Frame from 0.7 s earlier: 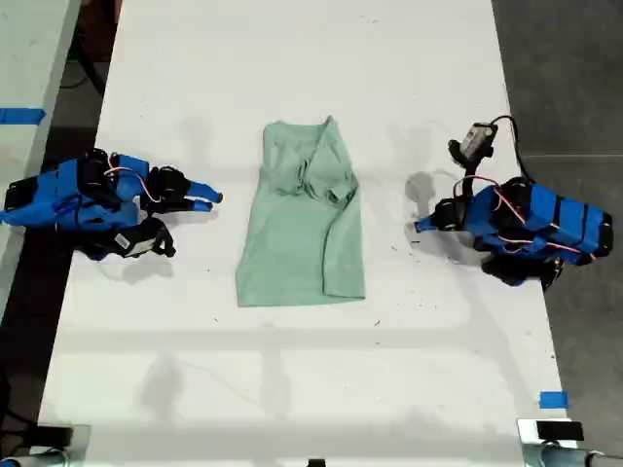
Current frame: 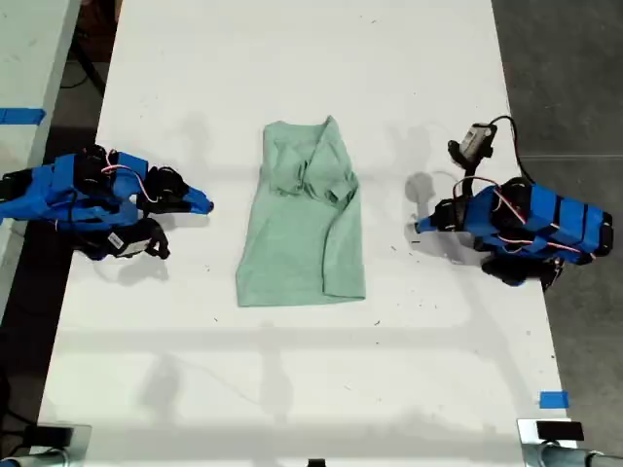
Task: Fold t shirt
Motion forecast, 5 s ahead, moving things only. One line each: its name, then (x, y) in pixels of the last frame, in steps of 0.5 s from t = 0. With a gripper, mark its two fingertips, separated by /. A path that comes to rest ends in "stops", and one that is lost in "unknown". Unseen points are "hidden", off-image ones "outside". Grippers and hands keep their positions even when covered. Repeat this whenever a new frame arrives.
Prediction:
robot's left gripper: (208, 212)/(208, 212) (229, 215)/(245, 212) (232, 253)/(249, 254) (245, 256)/(262, 259) (249, 255)/(250, 256) (247, 247)/(247, 247) (271, 230)/(272, 230) (284, 228)/(304, 227) (300, 233)/(322, 228) (297, 249)/(317, 246) (302, 239)/(322, 232)

